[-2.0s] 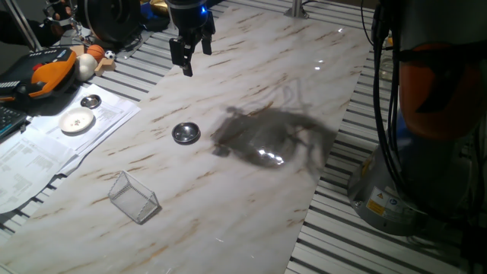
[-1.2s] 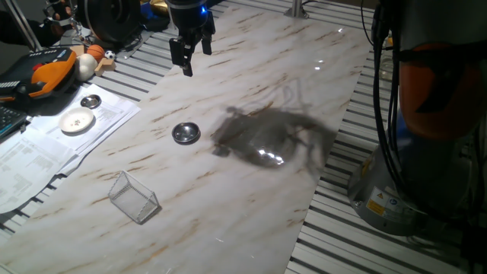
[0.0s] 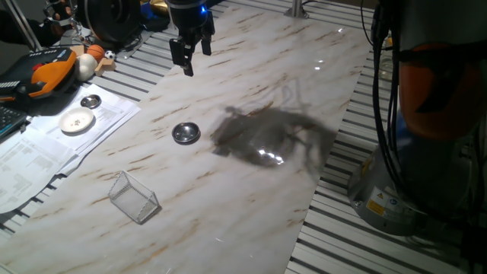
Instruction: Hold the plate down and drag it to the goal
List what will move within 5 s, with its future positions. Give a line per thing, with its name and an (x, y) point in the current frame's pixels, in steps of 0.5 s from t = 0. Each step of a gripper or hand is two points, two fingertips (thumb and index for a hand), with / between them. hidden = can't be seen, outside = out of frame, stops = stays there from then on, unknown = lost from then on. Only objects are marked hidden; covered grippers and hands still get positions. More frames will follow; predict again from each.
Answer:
gloved human hand: (58, 17)/(69, 11) (58, 17)/(69, 11) (58, 17)/(69, 11) (58, 17)/(69, 11) (57, 16)/(69, 11) (52, 20)/(53, 11) outside outside outside outside outside
gripper: (189, 73)/(207, 54) (194, 73)/(204, 61) (198, 70)/(201, 66) (200, 68)/(200, 68) (200, 68)/(200, 68) (199, 68)/(199, 68) (199, 68)/(199, 68) (200, 67)/(200, 67) (195, 75)/(195, 75) (194, 88)/(194, 88) (194, 103)/(194, 103)

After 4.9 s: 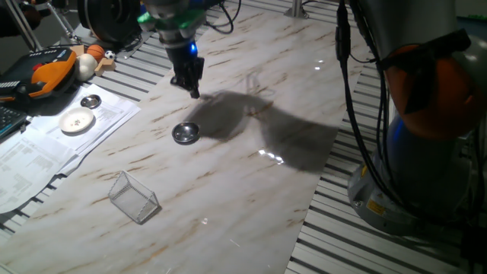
gripper: (194, 97)/(194, 97) (192, 109)/(192, 109) (192, 110)/(192, 110) (191, 110)/(191, 110) (184, 120)/(184, 120) (178, 129)/(178, 129) (178, 132)/(178, 132) (179, 135)/(179, 135) stops

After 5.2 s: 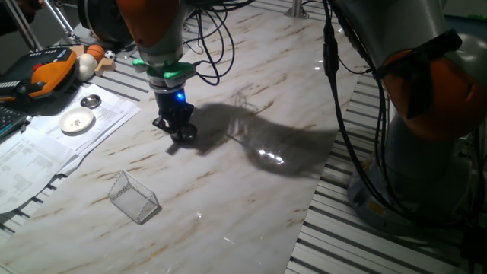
small round metal plate: (184, 134) (182, 136) (181, 140) (179, 143) (178, 145) (178, 146) (178, 146) (178, 147) (177, 148) (173, 154) (168, 158)
gripper: (177, 139)/(177, 139) (177, 142)/(177, 142) (176, 146)/(176, 146) (174, 149)/(174, 149) (174, 152)/(174, 152) (174, 151)/(174, 151) (174, 151)/(174, 151) (174, 151)/(174, 151) (172, 154)/(172, 154) (166, 160)/(166, 160) (161, 165)/(161, 165)

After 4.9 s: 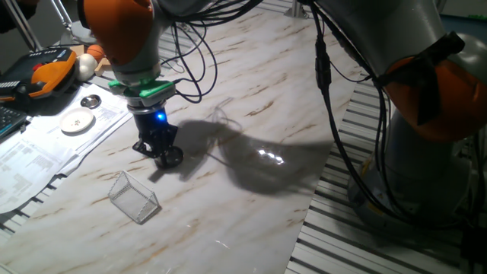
small round metal plate: (169, 158) (167, 160) (167, 160) (167, 161) (166, 164) (164, 167) (162, 172) (161, 176) (159, 180) stops
gripper: (162, 164)/(162, 164) (161, 167)/(161, 167) (161, 165)/(161, 165) (160, 168)/(160, 168) (160, 171)/(160, 171) (159, 173)/(159, 173) (157, 179)/(157, 179) (155, 183)/(155, 183) (153, 187)/(153, 187) (153, 186)/(153, 186) (159, 168)/(159, 168)

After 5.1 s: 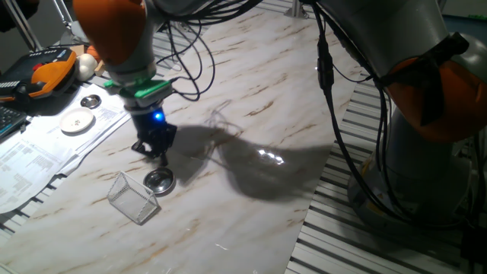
small round metal plate: (159, 180) (159, 180) (159, 181) (158, 182) (153, 187) (150, 191) (147, 193) (145, 195) (141, 198) stops
gripper: (162, 164)/(162, 164) (170, 160)/(170, 160) (170, 165)/(170, 165) (170, 168)/(170, 168) (167, 175)/(167, 175) (164, 178)/(164, 178) (162, 180)/(162, 180) (162, 182)/(162, 182) (160, 185)/(160, 185) (159, 187)/(159, 187) (158, 189)/(158, 189)

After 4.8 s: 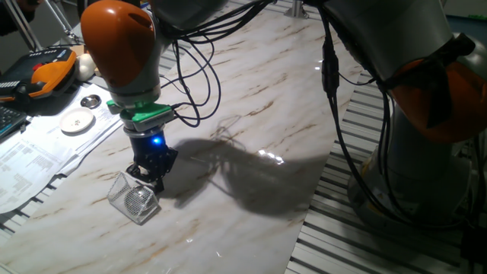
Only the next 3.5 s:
gripper: (158, 188)/(158, 188) (156, 190)/(156, 190) (155, 190)/(155, 190) (155, 190)/(155, 190) (155, 189)/(155, 189) (160, 170)/(160, 170) (170, 155)/(170, 155) (182, 152)/(182, 152)

